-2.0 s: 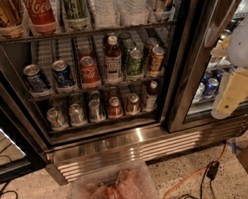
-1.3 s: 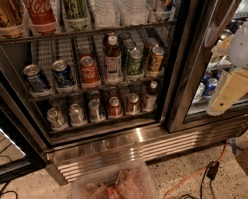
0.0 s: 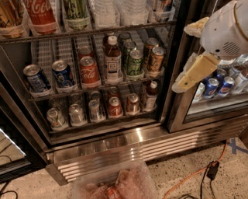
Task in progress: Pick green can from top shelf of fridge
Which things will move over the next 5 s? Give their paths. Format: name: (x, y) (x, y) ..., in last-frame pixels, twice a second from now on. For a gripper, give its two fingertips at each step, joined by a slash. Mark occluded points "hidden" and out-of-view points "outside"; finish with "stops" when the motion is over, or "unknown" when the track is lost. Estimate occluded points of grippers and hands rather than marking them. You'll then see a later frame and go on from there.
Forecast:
robot gripper with yellow fingers: (175, 89)/(185, 29) (163, 83)/(175, 23) (152, 76)/(164, 17) (143, 71)/(157, 13) (142, 72)/(157, 13) (133, 71)/(147, 12) (121, 70)/(132, 10) (118, 69)/(128, 9) (108, 66)/(117, 6) (96, 66)/(107, 6) (84, 72)/(96, 15)

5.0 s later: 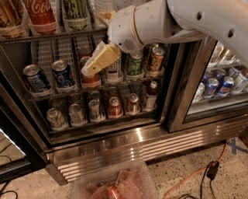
robot gripper with yellow fingers: (84, 72)/(96, 15) (82, 70)/(94, 13) (77, 64)/(90, 5) (72, 62)/(90, 4) (68, 61)/(91, 4) (62, 58)/(87, 1) (54, 55)/(84, 0) (50, 53)/(85, 1) (50, 51)/(88, 2) (51, 48)/(91, 1) (53, 44)/(95, 1)

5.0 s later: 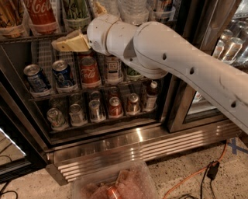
robot gripper with yellow fingers: (53, 44)/(95, 1) (48, 43)/(92, 1) (43, 41)/(89, 0) (40, 39)/(87, 0) (42, 37)/(87, 0) (44, 33)/(86, 0) (46, 24)/(84, 0) (53, 17)/(82, 0) (59, 13)/(81, 0) stops

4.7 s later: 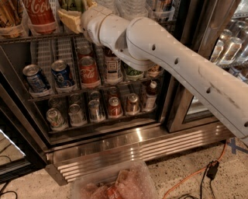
green LaCroix can: (72, 10) (72, 9) (72, 9) (70, 8) (69, 7) (67, 7) (65, 10) (63, 15) (65, 19) (68, 21) (70, 23)
robot gripper with yellow fingers: (59, 12)/(80, 0) (58, 12)/(80, 0) (58, 12)/(80, 0) (56, 9)/(77, 0) (54, 7)/(74, 0) (52, 5)/(71, 0) (52, 14)/(69, 0) (53, 25)/(67, 1) (57, 29)/(70, 4) (60, 31)/(71, 6) (65, 34)/(73, 8)

